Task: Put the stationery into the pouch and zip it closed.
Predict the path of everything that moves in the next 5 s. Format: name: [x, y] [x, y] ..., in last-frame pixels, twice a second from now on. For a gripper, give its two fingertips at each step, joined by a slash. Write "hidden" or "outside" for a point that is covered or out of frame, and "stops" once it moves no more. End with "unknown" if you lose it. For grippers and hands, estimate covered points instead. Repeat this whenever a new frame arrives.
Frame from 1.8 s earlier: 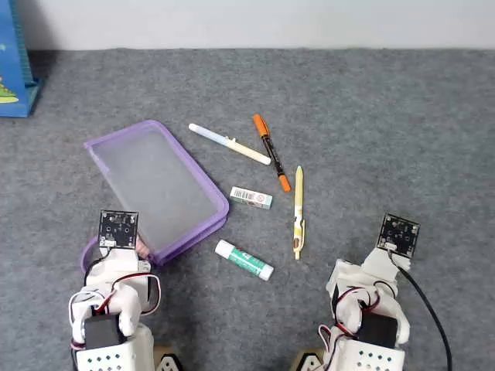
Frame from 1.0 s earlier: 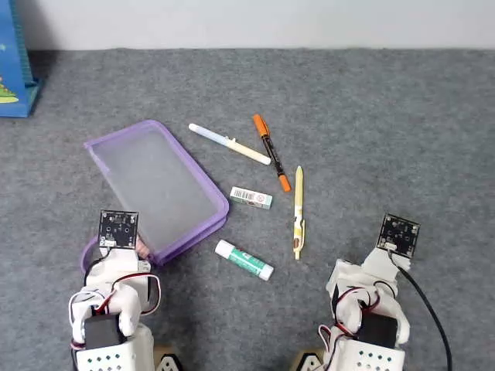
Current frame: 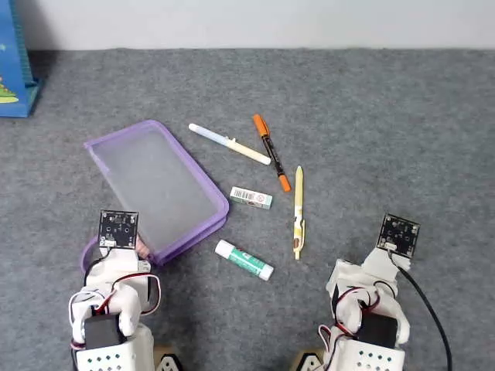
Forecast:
left gripper: [126, 251]/[134, 251] [112, 252]/[119, 252] [97, 252]/[105, 252] [91, 232]/[105, 237] [97, 211]/[114, 219] [109, 208]/[126, 216] [119, 232]/[134, 240] [130, 257]/[143, 264] [141, 270]/[153, 277] [152, 283]/[163, 290] [155, 280]/[167, 287]

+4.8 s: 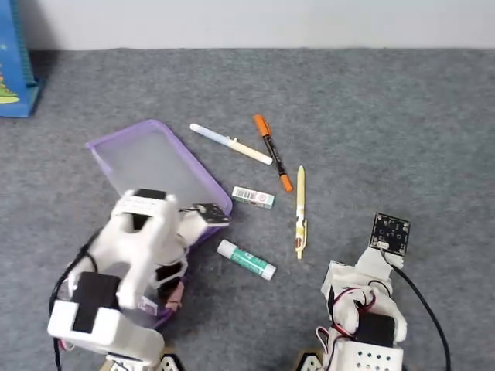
purple mesh zipper pouch: [160, 187] [162, 187] [165, 186] [166, 186] [166, 186] [166, 186] [166, 186] [166, 186] [166, 186] [167, 184] [169, 176]
left gripper: [159, 291]/[169, 298] [149, 263]/[162, 270] [139, 234]/[155, 241] [113, 224]/[131, 230] [83, 236]/[102, 239] [83, 237]/[103, 240] [81, 237]/[100, 240] [77, 239]/[97, 241] [77, 239]/[97, 241] [83, 236]/[104, 240] [97, 228]/[127, 239]
right gripper: [352, 262]/[360, 264] [354, 261]/[363, 263] [357, 260]/[366, 262] [332, 257]/[340, 257] [280, 260]/[287, 255] [249, 269]/[257, 260] [225, 271]/[238, 258] [215, 275]/[230, 261] [215, 273]/[225, 265] [213, 264]/[220, 258] [208, 244]/[215, 238]

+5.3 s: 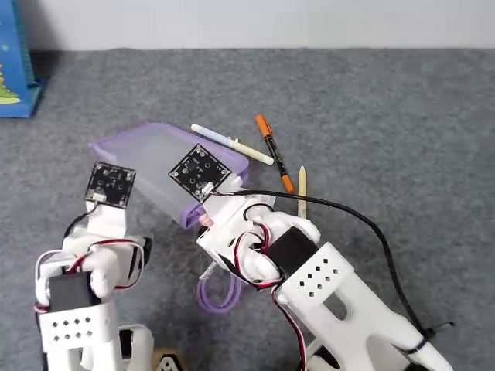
purple mesh zipper pouch: [172, 168] [172, 167] [170, 165] [168, 162] [163, 165] [154, 170] stops
left gripper: [108, 219]/[148, 238] [133, 202]/[185, 219] [139, 201]/[185, 215] [146, 199]/[184, 210] [129, 200]/[161, 208] [96, 203]/[123, 206] [82, 207]/[111, 205] [82, 211]/[114, 203] [82, 211]/[114, 204] [82, 212]/[114, 204] [89, 212]/[125, 207]
right gripper: [203, 227]/[211, 220] [202, 226]/[210, 220] [201, 228]/[209, 220] [201, 229]/[209, 221] [204, 236]/[214, 225] [210, 248]/[222, 233] [199, 258]/[215, 240] [182, 264]/[198, 247] [180, 260]/[193, 247] [178, 256]/[188, 247] [180, 249]/[188, 242]

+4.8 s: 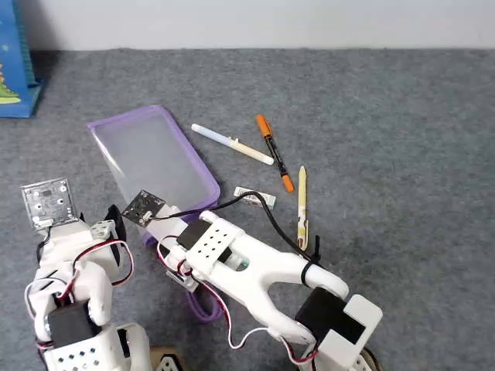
purple mesh zipper pouch: [152, 172] [159, 170] [167, 168] [173, 176] [178, 190] [178, 190] [178, 190] [178, 190] [178, 190] [177, 188] [177, 183]
left gripper: [82, 212]/[114, 205] [100, 213]/[141, 211] [119, 214]/[168, 217] [130, 215]/[180, 222] [137, 218]/[187, 228] [117, 216]/[165, 219] stops
right gripper: [177, 254]/[185, 247] [184, 241]/[192, 234] [192, 229]/[200, 221] [197, 224]/[205, 216] [200, 230]/[213, 218] [209, 259]/[224, 243] [215, 273]/[230, 257] [215, 279]/[230, 264] [217, 278]/[228, 268] [217, 269]/[224, 263] [213, 252]/[221, 246]

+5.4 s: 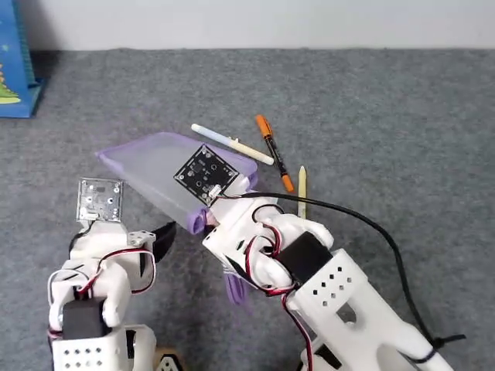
purple mesh zipper pouch: [180, 175] [180, 176] [172, 178] [165, 180] [163, 181] [163, 181] [163, 181] [163, 181] [163, 181] [166, 183] [172, 183]
left gripper: [121, 214]/[176, 222] [142, 214]/[199, 230] [144, 213]/[188, 223] [147, 213]/[178, 217] [130, 214]/[163, 213] [107, 215]/[148, 210] [85, 216]/[133, 207] [79, 217]/[128, 206] [79, 217]/[128, 206] [81, 217]/[130, 207] [104, 217]/[154, 215]
right gripper: [207, 228]/[215, 220] [207, 227]/[214, 220] [208, 227]/[217, 218] [210, 227]/[221, 216] [205, 236]/[218, 224] [199, 248]/[213, 235] [193, 260]/[209, 246] [192, 262]/[207, 249] [194, 261]/[203, 253] [197, 260]/[205, 254] [202, 252]/[209, 245]

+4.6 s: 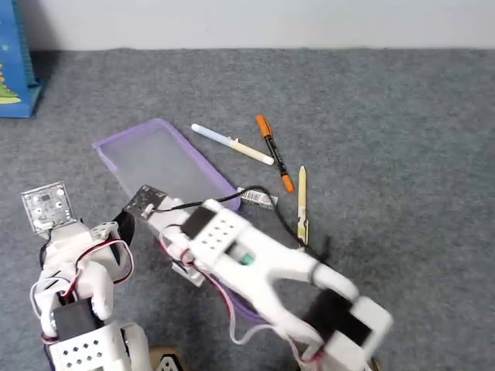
purple mesh zipper pouch: [166, 183] [173, 183] [180, 183] [180, 181] [174, 173] [172, 160] [168, 158] [161, 160] stops
left gripper: [81, 217]/[131, 207] [110, 218]/[159, 217] [138, 218]/[188, 226] [151, 217]/[201, 228] [149, 214]/[188, 220] [148, 212]/[165, 213] [133, 209]/[140, 210] [120, 208]/[127, 209] [101, 213]/[135, 209] [86, 218]/[138, 209] [83, 219]/[134, 209]
right gripper: [197, 260]/[205, 254] [203, 250]/[210, 243] [208, 239]/[216, 231] [210, 233]/[218, 226] [208, 235]/[215, 228] [204, 242]/[211, 234] [211, 239]/[222, 228] [217, 238]/[231, 224] [216, 248]/[230, 233] [214, 268]/[229, 252] [217, 262]/[232, 246]

